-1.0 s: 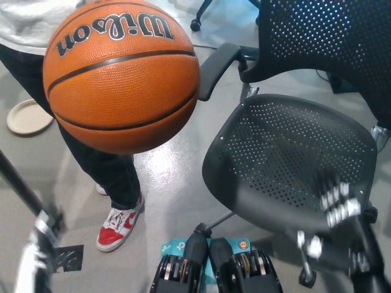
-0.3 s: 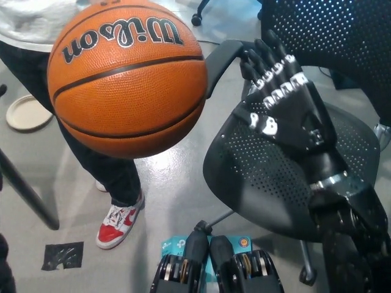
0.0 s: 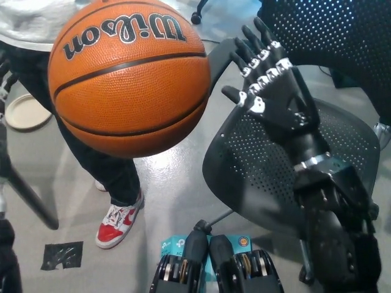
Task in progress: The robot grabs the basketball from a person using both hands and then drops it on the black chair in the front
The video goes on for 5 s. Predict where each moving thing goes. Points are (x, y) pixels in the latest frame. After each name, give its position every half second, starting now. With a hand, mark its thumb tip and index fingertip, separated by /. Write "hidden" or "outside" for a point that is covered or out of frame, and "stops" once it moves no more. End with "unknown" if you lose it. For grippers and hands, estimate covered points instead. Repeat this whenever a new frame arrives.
orange basketball: (129, 76) (129, 76) (133, 74) (138, 86) (147, 94) (157, 86) (177, 65) (224, 35) (268, 34) (292, 74) (293, 103)
left robot hand: (15, 77)/(5, 54) (7, 89)/(24, 49) (23, 84)/(35, 52) (59, 80)/(54, 52) (83, 73)/(72, 53) (97, 55)/(85, 38) (113, 28)/(102, 10) (155, 0)/(138, 0) (203, 0)/(188, 0) (248, 33)/(235, 39) (254, 61)/(245, 71)
right robot hand: (223, 90)/(232, 54) (203, 77)/(208, 48) (199, 67)/(206, 31) (187, 82)/(205, 44) (184, 92)/(209, 59) (195, 84)/(220, 58) (216, 62)/(243, 38) (262, 26)/(293, 0) (305, 18)/(339, 0) (327, 42)/(356, 44) (327, 70)/(352, 73)
person's hand: outside outside outside outside outside outside outside (166, 126)/(145, 128) (162, 101)/(117, 131) (149, 98)/(121, 127) (142, 95)/(116, 122)

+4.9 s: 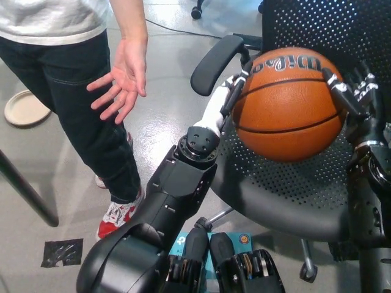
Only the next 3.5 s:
orange basketball: (290, 104) (301, 99) (313, 106) (317, 110) (309, 109) (310, 112) (317, 117) (317, 119)
left robot hand: (250, 62)/(243, 73) (267, 57)/(253, 66) (267, 23)/(253, 27) (263, 0)/(250, 0) (246, 41)/(238, 29) (199, 165)/(193, 126) (142, 257)/(127, 214) (134, 273)/(117, 232)
right robot hand: (324, 70)/(348, 73) (336, 68)/(362, 71) outside outside outside (319, 182)/(363, 145) (290, 284)/(314, 217) (294, 292)/(299, 230)
person's hand: (144, 95)/(117, 123) (138, 95)/(113, 122) (134, 96)/(110, 121) (122, 95)/(101, 116) (91, 82)/(83, 98) (69, 60)/(79, 79) (82, 45)/(93, 64) (84, 37)/(98, 54)

